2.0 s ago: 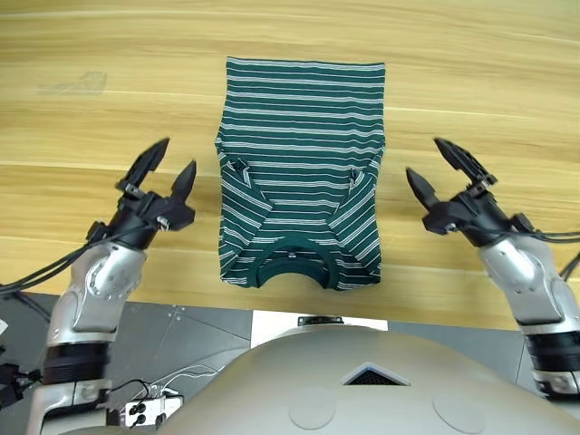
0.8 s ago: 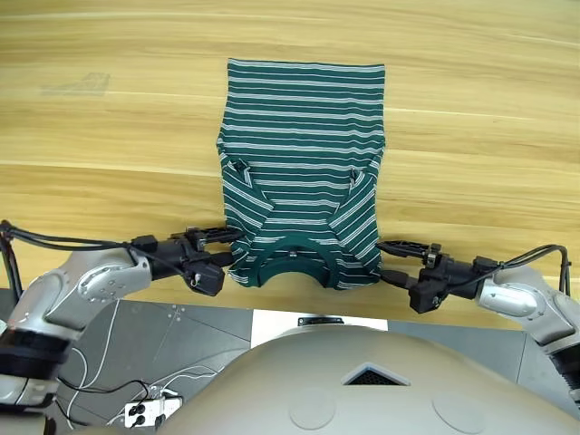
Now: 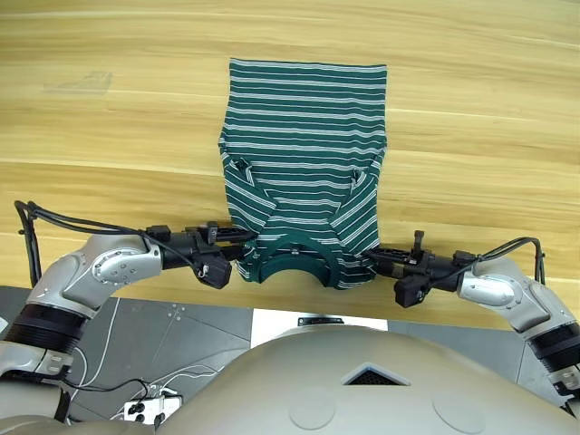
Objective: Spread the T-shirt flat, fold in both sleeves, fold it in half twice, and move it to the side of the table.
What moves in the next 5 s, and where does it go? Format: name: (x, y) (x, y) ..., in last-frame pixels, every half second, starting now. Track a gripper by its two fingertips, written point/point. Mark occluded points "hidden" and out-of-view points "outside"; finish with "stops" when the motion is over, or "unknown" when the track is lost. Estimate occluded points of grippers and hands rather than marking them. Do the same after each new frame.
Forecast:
green striped T-shirt: (304, 169) (304, 169) (313, 196) (311, 153) (309, 125) (310, 119) (299, 115) (290, 117) (309, 175) (320, 208) (320, 208)
left gripper: (257, 235)/(253, 248) (253, 243)/(251, 247) (268, 282)/(266, 287) (265, 182)/(265, 188) (235, 111)/(240, 116) (153, 106)/(188, 105) (179, 98)/(227, 102) (223, 98)/(280, 102) (234, 171)/(295, 164) (213, 173)/(263, 161) (162, 105)/(212, 91)
right gripper: (362, 253)/(365, 263) (365, 253)/(367, 258) (377, 279)/(380, 285) (388, 143)/(388, 152) (381, 80)/(377, 88) (440, 62)/(411, 67) (431, 86)/(399, 92) (410, 113)/(382, 122) (404, 121)/(377, 133) (454, 141)/(425, 151) (446, 188)/(421, 199)

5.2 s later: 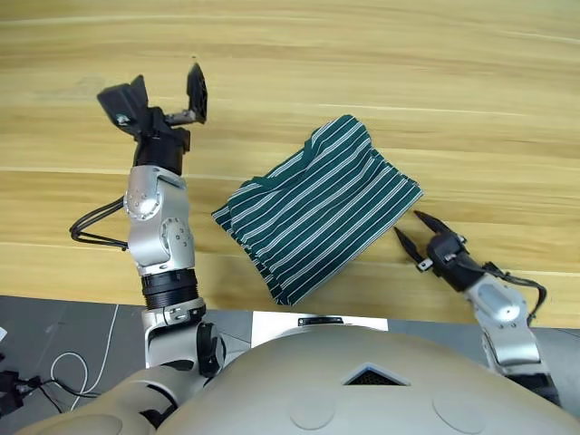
green striped T-shirt: (320, 208) (301, 179) (294, 171) (292, 168) (293, 168) (294, 168) (297, 169) (300, 170) (310, 201) (305, 191) (303, 167)
left gripper: (141, 75)/(196, 63) (184, 163)/(231, 155) (196, 175)/(245, 179) (160, 150)/(206, 196) (246, 199)/(241, 245) (256, 197)/(248, 232) (260, 205)/(254, 229) (265, 213)/(260, 225) (282, 256)/(277, 263) (253, 208)/(255, 218) (257, 142)/(267, 149)
right gripper: (414, 211)/(394, 227) (390, 121)/(371, 139) (415, 123)/(393, 137) (433, 168)/(419, 188) (380, 199)/(377, 216) (353, 199)/(355, 219) (351, 213)/(354, 228) (349, 227)/(352, 237) (353, 267)/(353, 275) (364, 201)/(365, 210) (357, 135)/(352, 155)

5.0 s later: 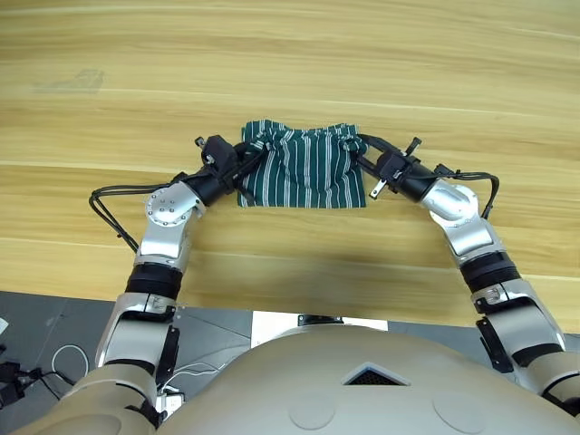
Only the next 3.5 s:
green striped T-shirt: (303, 167) (281, 152) (281, 152) (314, 127) (444, 119) (559, 137) stops
left gripper: (257, 142)/(267, 149) (198, 112)/(224, 125) (167, 78)/(200, 81) (167, 69)/(198, 64) (145, 95)/(174, 85) (152, 108)/(182, 99) (210, 69)/(246, 70) (206, 80)/(237, 80)
right gripper: (357, 135)/(352, 155) (388, 90)/(356, 121) (319, 94)/(293, 140) (368, 86)/(332, 109) (496, 110)/(461, 115) (568, 111)/(533, 115) (534, 56)/(472, 52) (481, 81)/(427, 88)

